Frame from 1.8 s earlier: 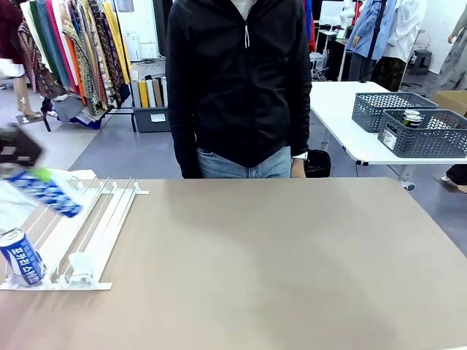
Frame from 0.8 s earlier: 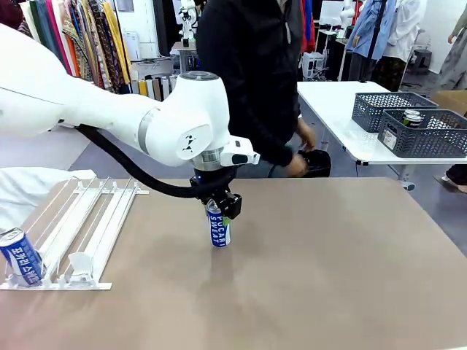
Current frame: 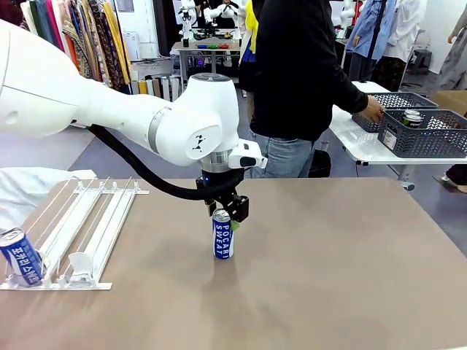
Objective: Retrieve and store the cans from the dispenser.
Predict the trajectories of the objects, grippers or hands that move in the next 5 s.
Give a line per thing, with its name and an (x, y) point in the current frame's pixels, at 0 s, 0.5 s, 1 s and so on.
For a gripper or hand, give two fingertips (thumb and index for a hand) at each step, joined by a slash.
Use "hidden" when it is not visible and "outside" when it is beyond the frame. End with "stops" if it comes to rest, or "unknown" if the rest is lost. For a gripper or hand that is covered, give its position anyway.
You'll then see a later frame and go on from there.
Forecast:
blue Pocari Sweat can: (223, 233) (223, 233) (223, 233) (223, 233) (223, 233) (223, 233) (223, 233) (223, 233) (223, 233) (224, 233) (302, 192)
gray plastic basket: (394, 112) (405, 118) (417, 123) (396, 188) (388, 217) stops
human hand on the left: (384, 109)/(382, 119) (377, 112)/(379, 123) (371, 114)/(376, 126) (341, 151)/(342, 170) (321, 164)/(321, 187) (310, 160)/(312, 183) outside outside outside (237, 196)/(217, 215) (311, 178)/(306, 193)
human hand on the right: outside outside (389, 99)/(401, 94) (385, 149)/(398, 147) (387, 167)/(403, 166) (350, 169)/(361, 170) (284, 180)/(290, 187) (282, 181)/(287, 188) (293, 182)/(298, 188) (309, 181)/(314, 187) outside
robot's left gripper: (234, 228)/(215, 216) (238, 208)/(212, 193) (178, 142)/(150, 147) outside outside outside outside outside (2, 203)/outside (5, 205)/outside (20, 225)/outside

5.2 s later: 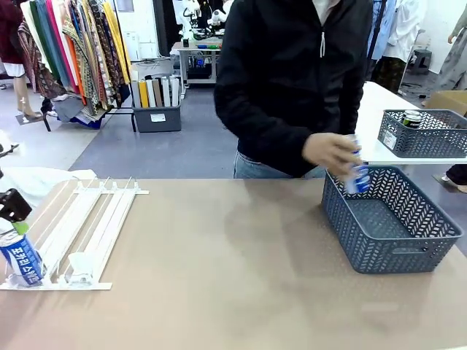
blue Pocari Sweat can: (353, 165) (384, 194) stops
blue Pocari Sweat can: (23, 257) (23, 257) (23, 257) (23, 257) (22, 257) (3, 211) (2, 173) (2, 176) (47, 181) (220, 206) (231, 231)
human hand on the left: (358, 146)/(362, 161) (400, 181)/(396, 194) (370, 171)/(364, 186) (250, 164)/(248, 171) (199, 183)/(194, 190) outside outside outside outside outside outside
human hand on the right: outside outside outside (303, 182)/(308, 189) (285, 181)/(290, 187) (284, 181)/(290, 187) (284, 182)/(290, 188) (283, 180)/(289, 187) (290, 180)/(295, 187) (305, 182)/(310, 187) (312, 182)/(317, 187)
robot's left gripper: (22, 233)/outside (33, 246)/outside (35, 256)/outside (30, 258)/(4, 259) (28, 257)/(4, 258) (2, 213)/outside outside outside (55, 179)/(30, 178) (228, 208)/(208, 201) (238, 236)/(221, 226)

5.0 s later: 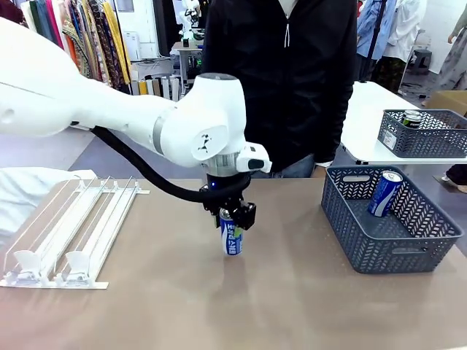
blue Pocari Sweat can: (231, 231) (228, 235) (226, 237) (226, 238) (241, 229) (316, 188) (362, 176) (363, 195) stops
human hand on the left: outside outside outside (265, 168)/(261, 175) (263, 184)/(237, 198) (330, 162)/(322, 176) (374, 164)/(373, 179) (362, 187)/(355, 199) (264, 180)/(257, 189) (206, 182)/(201, 189) outside
human hand on the right: (312, 182)/(317, 187) (313, 182)/(318, 187) (313, 182)/(319, 187) (313, 181)/(318, 187) (313, 179)/(318, 185) (315, 177)/(320, 183) (317, 175)/(322, 181) (314, 176)/(319, 181) (297, 178)/(302, 185) (285, 180)/(291, 187) (288, 180)/(294, 186)
robot's left gripper: (238, 236)/(221, 226) (233, 241)/(217, 230) (239, 238)/(215, 224) (224, 179)/(191, 171) (71, 122)/(45, 141) outside outside outside stops

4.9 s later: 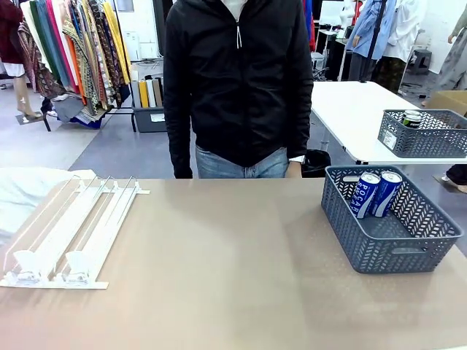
blue Pocari Sweat can: (385, 194) (385, 194) (385, 194) (380, 191) (358, 152) (378, 90) (360, 88) (369, 109) (377, 109) stops
blue Pocari Sweat can: (363, 195) (363, 195) (363, 195) (359, 192) (344, 153) (376, 92) (362, 90) (370, 112) (379, 112) stops
gray plastic basket: (390, 219) (390, 219) (390, 219) (384, 214) (364, 169) (399, 96) (379, 93) (385, 112) (395, 113) stops
human hand on the left: outside (218, 178)/(212, 185) (300, 171)/(296, 191) (328, 166)/(329, 192) (320, 136)/(326, 155) (382, 85)/(384, 95) (379, 88)/(379, 96) (384, 112)/(382, 117) (347, 134)/(341, 142) (251, 164)/(245, 171) (193, 182)/(188, 189)
human hand on the right: (286, 181)/(292, 187) (297, 176)/(304, 180) (367, 169)/(380, 178) (381, 166)/(399, 172) (348, 131)/(362, 134) (354, 75)/(365, 76) (345, 74)/(353, 76) outside (340, 108)/(341, 117) (304, 152)/(308, 159) (279, 179)/(286, 186)

